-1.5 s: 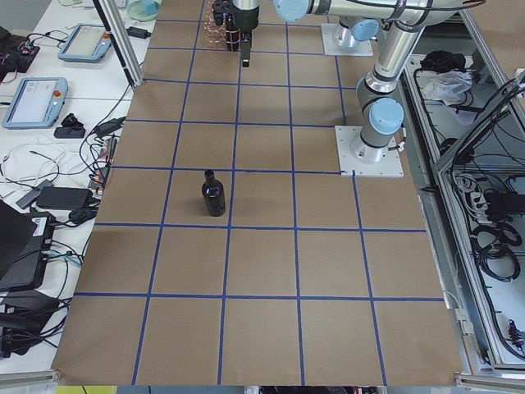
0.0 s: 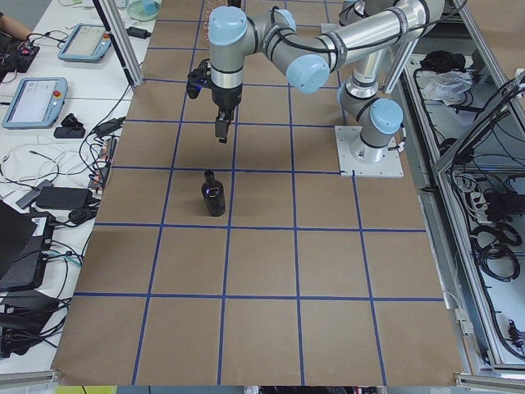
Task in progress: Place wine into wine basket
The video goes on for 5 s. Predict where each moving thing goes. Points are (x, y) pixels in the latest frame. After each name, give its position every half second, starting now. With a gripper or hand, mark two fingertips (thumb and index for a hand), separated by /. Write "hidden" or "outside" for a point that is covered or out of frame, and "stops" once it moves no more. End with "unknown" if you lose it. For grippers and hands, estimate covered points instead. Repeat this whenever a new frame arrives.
dark wine bottle: (213, 195) (213, 195) (213, 195) (213, 195) (213, 195) (213, 195) (213, 195) (213, 193) (214, 183) (224, 141) (243, 108)
human hand: outside outside outside outside outside outside outside (57, 13)/(69, 13) (88, 20)/(96, 11) stops
robot's left gripper: (222, 151)/(228, 130) (216, 185)/(224, 162) (208, 194)/(215, 171) (207, 193)/(214, 170) (208, 191)/(213, 171) (208, 190)/(212, 173) (209, 189)/(212, 175) (210, 185)/(212, 177) (211, 160)/(213, 152) (221, 120)/(221, 113) (240, 91)/(239, 85)

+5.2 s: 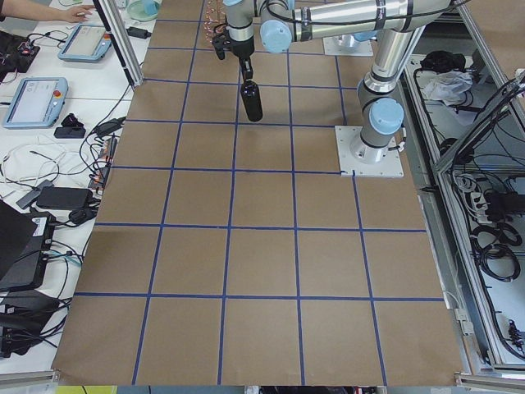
dark wine bottle: (251, 98) (263, 83) (268, 83) (271, 85) (273, 89) (275, 91) (277, 92) (279, 93) stops
human hand: (85, 19)/(94, 9) (22, 46)/(17, 47) outside outside outside outside outside outside outside outside outside
robot's left gripper: (247, 85)/(245, 79) (261, 69)/(258, 64) (271, 70)/(268, 66) (270, 73)/(268, 68) (273, 75)/(271, 71) (274, 77)/(272, 72) (276, 78)/(274, 73) (278, 80)/(275, 72) (277, 79)/(272, 66) (268, 74)/(263, 60) (254, 89)/(253, 71)

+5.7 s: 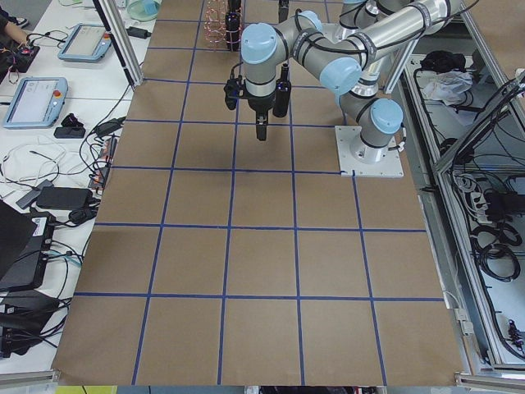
robot's left gripper: (262, 139)/(263, 116) (264, 146)/(266, 122) (263, 147)/(264, 124) (263, 147)/(264, 124) (262, 147)/(264, 123) (262, 146)/(263, 122) (260, 137)/(260, 114) (255, 101)/(254, 81) (249, 81)/(249, 63) stops
robot's right gripper: (281, 34)/(281, 21) (291, 64)/(293, 51) (287, 78)/(290, 64) (287, 80)/(289, 70) (286, 75)/(287, 71) (282, 53)/(283, 48) (270, 4)/outside outside outside outside outside

